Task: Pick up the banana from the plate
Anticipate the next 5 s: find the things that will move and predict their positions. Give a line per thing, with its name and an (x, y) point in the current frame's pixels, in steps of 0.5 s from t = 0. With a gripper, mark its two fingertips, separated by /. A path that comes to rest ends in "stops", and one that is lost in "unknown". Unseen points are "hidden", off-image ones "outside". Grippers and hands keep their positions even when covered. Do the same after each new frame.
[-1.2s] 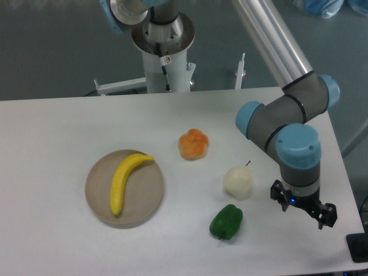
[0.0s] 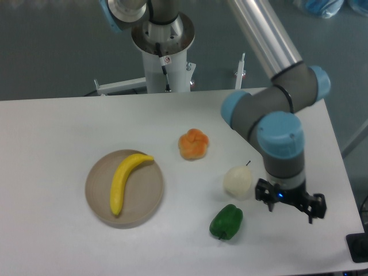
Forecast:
yellow banana: (123, 178) (123, 178) (123, 178) (123, 178) (123, 178) (123, 178) (123, 178) (121, 179) (133, 178) (166, 176) (212, 173)
gripper: (313, 223)/(276, 212) (261, 184)/(223, 180) (182, 177)/(148, 169) (156, 182)/(126, 173) (140, 180)/(111, 171) (131, 180)/(103, 171) (130, 180)/(103, 171) (122, 180)/(113, 177) (122, 180)/(114, 177) (174, 178)/(165, 175) (229, 173)/(219, 170)

